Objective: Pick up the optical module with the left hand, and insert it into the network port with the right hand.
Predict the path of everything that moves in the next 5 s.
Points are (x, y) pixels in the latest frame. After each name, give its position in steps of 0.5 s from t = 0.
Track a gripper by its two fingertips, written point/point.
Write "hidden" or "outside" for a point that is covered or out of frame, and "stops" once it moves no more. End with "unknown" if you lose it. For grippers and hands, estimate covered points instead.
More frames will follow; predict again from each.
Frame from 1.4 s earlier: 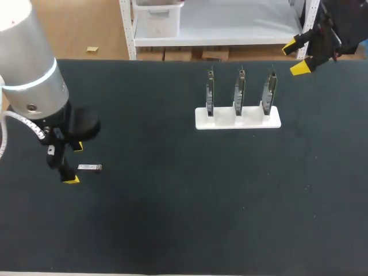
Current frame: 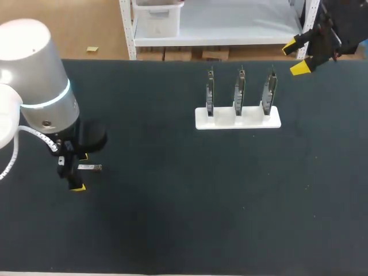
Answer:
small silver optical module: (90, 167) (94, 165) (98, 163) (109, 130) (130, 75) (171, 29) (223, 15) (257, 22) (267, 30) (275, 34) (276, 37)
robot's left gripper: (83, 160)/(81, 188) (81, 167)/(79, 185) (83, 172)/(82, 176) (98, 147)/(98, 151) (115, 82)/(116, 85) (165, 34)/(166, 38) (223, 26)/(224, 30) (255, 33)/(256, 36) (265, 41)/(266, 44) (273, 45)/(274, 48) (275, 47)/(276, 50)

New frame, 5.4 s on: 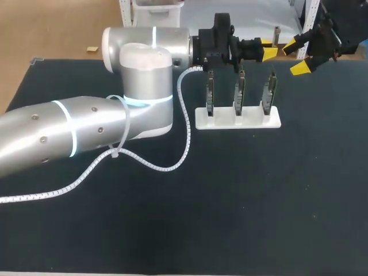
small silver optical module: (276, 38) (278, 42) (277, 45) stops
robot's left gripper: (275, 48)/(276, 51) (276, 53)/(277, 56) (276, 56)/(277, 59) stops
robot's right gripper: (292, 72)/(285, 53) (292, 72)/(285, 53) (292, 72)/(285, 53) (292, 72)/(285, 53) (292, 72)/(285, 53) (292, 72)/(285, 53) (292, 72)/(285, 53) (292, 72)/(285, 53) (292, 72)/(285, 53) (291, 68)/(285, 49) (289, 56)/(281, 37)

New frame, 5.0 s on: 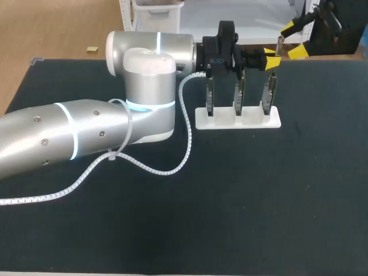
robot's left gripper: (278, 58)/(279, 61) (278, 58)/(279, 61) (278, 58)/(279, 61) (278, 58)/(279, 61) (278, 58)/(279, 61) (278, 58)/(278, 61) (277, 54)/(280, 65) (272, 50)/(279, 71) (266, 58)/(274, 79) (263, 64)/(269, 85) (264, 68)/(269, 90)
robot's right gripper: (289, 56)/(281, 37) (286, 53)/(277, 34) (284, 53)/(275, 35) (281, 52)/(273, 34) (280, 50)/(274, 35) (277, 44)/(276, 41) stops

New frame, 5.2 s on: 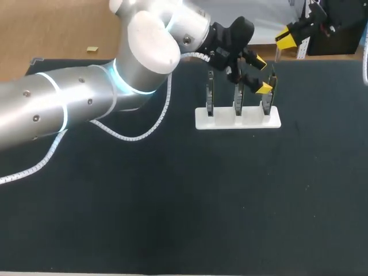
small silver optical module: (279, 51) (279, 52) (279, 52) (279, 52) (279, 53) (278, 57) (276, 60) (275, 62) stops
robot's right gripper: (277, 46)/(276, 43) (278, 47)/(277, 44) (278, 47)/(277, 44) (278, 47)/(276, 44) (277, 47)/(276, 44) (277, 50)/(276, 47) (276, 57)/(275, 54) stops

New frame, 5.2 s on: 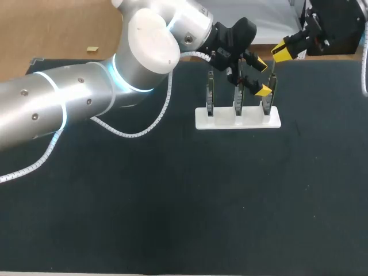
small silver optical module: (275, 64) (274, 66) (274, 67) (274, 68) (274, 69) (274, 69) (274, 69) (274, 69) (273, 72) (273, 74) (272, 76)
robot's right gripper: (274, 59)/(273, 56) (274, 60)/(273, 57) (274, 62)/(273, 59) (274, 64)/(273, 61) (274, 66)/(272, 60) (279, 64)/(273, 47) (280, 53)/(275, 42) (275, 52)/(275, 52) (275, 56)/(275, 56) (273, 63)/(273, 63) (273, 68)/(273, 68)

